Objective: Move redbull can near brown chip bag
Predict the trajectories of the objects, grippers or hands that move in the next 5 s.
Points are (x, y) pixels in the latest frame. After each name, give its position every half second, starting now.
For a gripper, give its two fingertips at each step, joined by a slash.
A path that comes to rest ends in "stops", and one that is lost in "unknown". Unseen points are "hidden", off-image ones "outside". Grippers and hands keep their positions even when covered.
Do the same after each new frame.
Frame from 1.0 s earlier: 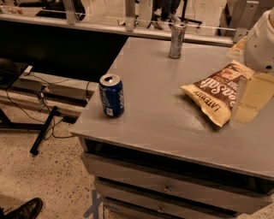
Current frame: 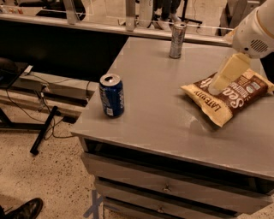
slim silver Red Bull can: (177, 41) (177, 41) (177, 41) (177, 41) (177, 41) (177, 40) (177, 40) (177, 39) (178, 36) (193, 34) (207, 41)
robot gripper: (213, 91)/(216, 44) (205, 76)/(212, 39) (197, 71)/(207, 38) (186, 63)/(200, 35) (175, 54)/(190, 31) (169, 49)/(182, 32) (163, 44)/(174, 32) (160, 39)/(169, 32) (163, 34)/(170, 30) (177, 31)/(184, 27) (190, 38)/(197, 33)

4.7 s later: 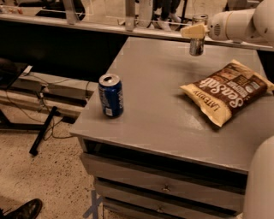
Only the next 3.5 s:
slim silver Red Bull can: (198, 35) (212, 44) (221, 54) (223, 59) (223, 62) stops
robot gripper: (181, 32)/(188, 28) (195, 41)/(201, 36) (206, 50)/(212, 44) (209, 55)/(214, 50) (208, 58)/(214, 52) (205, 60)/(213, 51) (210, 68)/(223, 48) (226, 73)/(246, 52)

